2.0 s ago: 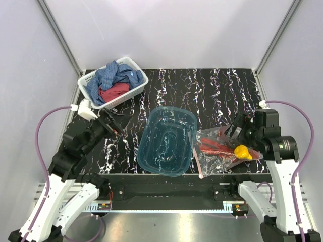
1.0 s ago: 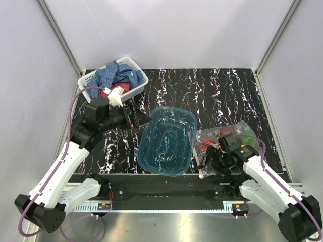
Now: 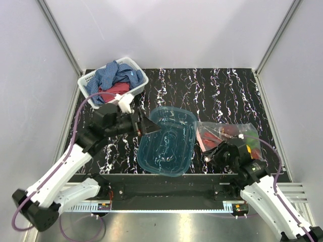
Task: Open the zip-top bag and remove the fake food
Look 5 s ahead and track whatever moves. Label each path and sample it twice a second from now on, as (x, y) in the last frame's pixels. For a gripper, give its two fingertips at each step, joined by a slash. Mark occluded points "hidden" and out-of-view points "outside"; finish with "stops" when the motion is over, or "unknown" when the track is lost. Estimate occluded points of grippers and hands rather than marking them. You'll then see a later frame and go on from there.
green toy vegetable: (251, 138) (251, 139) (248, 138) (249, 139) (251, 142) (254, 144) (253, 144) (251, 143) (250, 143) stops
robot's left gripper: (150, 130)/(161, 128) (182, 132)/(193, 129) (196, 142)/(207, 136) (202, 147)/(210, 140) (213, 139)/(213, 139) (214, 140)/(214, 140) (213, 139)/(213, 139) (210, 137)/(215, 135) (212, 154)/(221, 149) (216, 152)/(221, 148) (218, 150)/(220, 148)
robot's right gripper: (204, 154)/(207, 159) (210, 150)/(211, 152) (213, 149)/(214, 150) (216, 148)/(216, 150) (218, 146)/(220, 153) (222, 150)/(222, 160) (220, 151)/(220, 154) (219, 152)/(219, 152) (219, 150)/(219, 150) stops

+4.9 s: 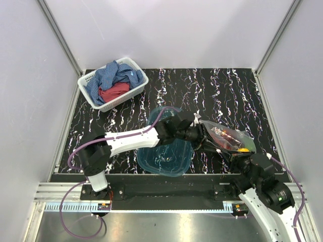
clear zip-top bag: (228, 138) (228, 138) (227, 138) (229, 140) (232, 141) (233, 139) (229, 136) (227, 142) (227, 147) (226, 148) (225, 149)
red toy lobster: (222, 140) (222, 140) (221, 140) (223, 142) (227, 143) (228, 142) (223, 137) (220, 140) (220, 143) (219, 144) (218, 146)
yellow toy pear: (243, 153) (243, 153) (243, 153) (246, 155) (250, 156) (250, 156) (241, 153) (237, 157) (237, 160) stops
dark red toy fruit: (227, 134) (227, 134) (227, 134) (228, 136) (230, 137) (233, 135) (233, 130) (231, 137) (230, 144) (229, 148) (228, 150)
robot's left gripper: (218, 150)/(220, 148) (219, 153)/(222, 148) (221, 152)/(221, 152) (217, 147)/(217, 147) (208, 125)/(208, 125) (207, 113)/(207, 113) (210, 107)/(210, 107) (212, 109)/(212, 109) (217, 115)/(217, 115) (216, 119)/(219, 118) (191, 123)/(202, 126)
robot's right gripper: (220, 149)/(220, 149) (221, 148)/(221, 148) (221, 148)/(221, 148) (224, 151)/(224, 151) (230, 155)/(230, 155) (230, 157)/(230, 157) (229, 157)/(229, 160) (218, 132)/(233, 140) (213, 131)/(224, 133) (219, 139)/(219, 139) (220, 136)/(220, 136)

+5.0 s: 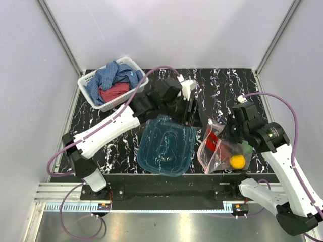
yellow toy pear: (238, 162) (238, 162) (239, 163) (238, 163) (238, 163) (239, 164) (239, 165) (240, 166) (242, 167) (238, 167) (228, 165)
green toy vegetable: (246, 148) (246, 148) (247, 149) (247, 149) (246, 149) (247, 149) (250, 150) (251, 151) (254, 153) (254, 156) (251, 158)
dark red toy fruit: (228, 150) (228, 150) (228, 153) (229, 153) (229, 154) (229, 155) (229, 155) (229, 155) (231, 156) (232, 155) (233, 152)
robot's left gripper: (191, 123)/(202, 126) (202, 138)/(208, 141) (197, 136)/(197, 136) (189, 131)/(197, 134) (207, 136)/(211, 136) (203, 144)/(210, 145) (203, 143)/(208, 144) (206, 144)/(209, 144) (209, 142)/(214, 143) (214, 141)/(214, 141) (215, 141)/(215, 141)
robot's right gripper: (220, 136)/(220, 136) (220, 137)/(220, 137) (224, 138)/(224, 138) (226, 138)/(226, 138) (225, 138)/(225, 138) (225, 138)/(225, 138) (225, 138)/(225, 138) (223, 140)/(223, 140) (220, 142)/(220, 142) (223, 141)/(223, 141) (226, 132)/(226, 132)

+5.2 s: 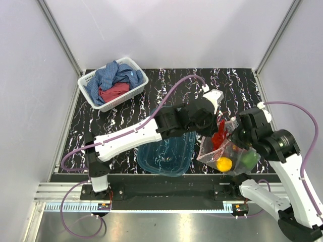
red toy lobster: (220, 140) (217, 134) (213, 131) (210, 138) (214, 150) (214, 151) (215, 151) (215, 151) (211, 143) (190, 136) (164, 143)
yellow toy pear: (224, 164) (223, 164) (221, 165) (221, 167) (226, 170) (227, 171) (228, 171) (230, 172) (228, 172) (226, 170) (227, 169)
dark red toy fruit: (233, 150) (231, 151) (229, 152) (229, 154) (233, 157) (234, 158) (234, 158) (233, 159) (230, 160) (231, 156) (232, 155)
robot's left gripper: (217, 130)/(217, 130) (219, 114)/(219, 114) (219, 107)/(219, 107) (212, 122)/(212, 122) (206, 102)/(209, 104) (190, 138)/(203, 146) (200, 145)/(210, 151) (207, 146)/(209, 147) (198, 135)/(201, 137) (172, 114)/(175, 116) (158, 131)/(160, 133)

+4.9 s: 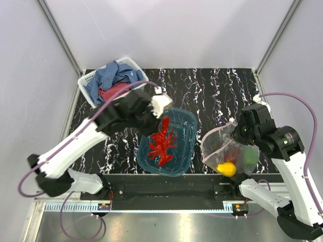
clear zip-top bag: (230, 150) (228, 151) (226, 151) (220, 151) (214, 150) (218, 150) (217, 148) (218, 144) (220, 138) (219, 138) (222, 141)
red toy lobster: (162, 142) (174, 148) (175, 148) (173, 150) stops
yellow toy pear: (227, 169) (226, 170) (225, 171) (218, 170) (208, 166) (213, 164) (213, 161) (212, 156) (211, 150) (213, 149) (217, 151)
green toy vegetable: (250, 156) (247, 155) (245, 154) (237, 153) (229, 153) (232, 150) (229, 145) (230, 141) (234, 139) (231, 136) (238, 138)
dark red toy fruit: (232, 155) (231, 156) (229, 156) (222, 154) (215, 152) (218, 150) (217, 146) (217, 142) (220, 137) (219, 136) (222, 139)
robot's left gripper: (156, 128)/(157, 130) (164, 125)/(171, 133) (158, 109)/(171, 117) (205, 132)/(206, 133) (212, 145)/(213, 145) (212, 150)/(214, 151) (210, 148)/(211, 149) (210, 147)/(213, 149) (209, 138)/(213, 141) (210, 144)/(213, 147) (214, 145)/(219, 150)
robot's right gripper: (232, 135)/(232, 135) (230, 136)/(230, 136) (226, 137)/(226, 137) (217, 135)/(217, 135) (216, 129)/(216, 129) (218, 124)/(218, 124) (217, 121)/(217, 121) (219, 126)/(219, 126) (216, 113)/(216, 113) (219, 121)/(219, 121) (219, 125)/(219, 125)

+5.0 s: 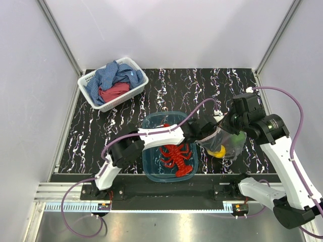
clear zip-top bag: (223, 141) (225, 143) (224, 144) (222, 147) (220, 148) stops
yellow toy pear: (217, 151) (221, 153) (218, 155) (216, 156) (213, 156) (218, 145) (221, 134) (198, 139) (164, 156) (158, 168) (163, 172)
green toy vegetable: (238, 138) (241, 140) (239, 143) (236, 146) (233, 148) (233, 148) (233, 147) (231, 146) (232, 145) (233, 147) (234, 149)
dark red toy fruit: (223, 139) (225, 141) (225, 141) (224, 142) (223, 143) (220, 146) (217, 149) stops
robot's left gripper: (214, 145)/(219, 150) (218, 149)/(218, 149) (214, 150)/(220, 155) (218, 153)/(224, 159) (213, 151)/(216, 154) (210, 150)/(215, 153) (221, 130)/(226, 132) (180, 120)/(186, 122) (157, 153)/(163, 154) (175, 140)/(182, 144) (218, 135)/(218, 135)
robot's right gripper: (219, 125)/(219, 125) (221, 127)/(221, 127) (221, 130)/(221, 130) (224, 140)/(224, 140) (229, 144)/(229, 144) (232, 139)/(232, 139) (231, 141)/(231, 141) (234, 142)/(234, 142) (236, 139)/(236, 139) (234, 139)/(234, 139) (230, 136)/(230, 136)

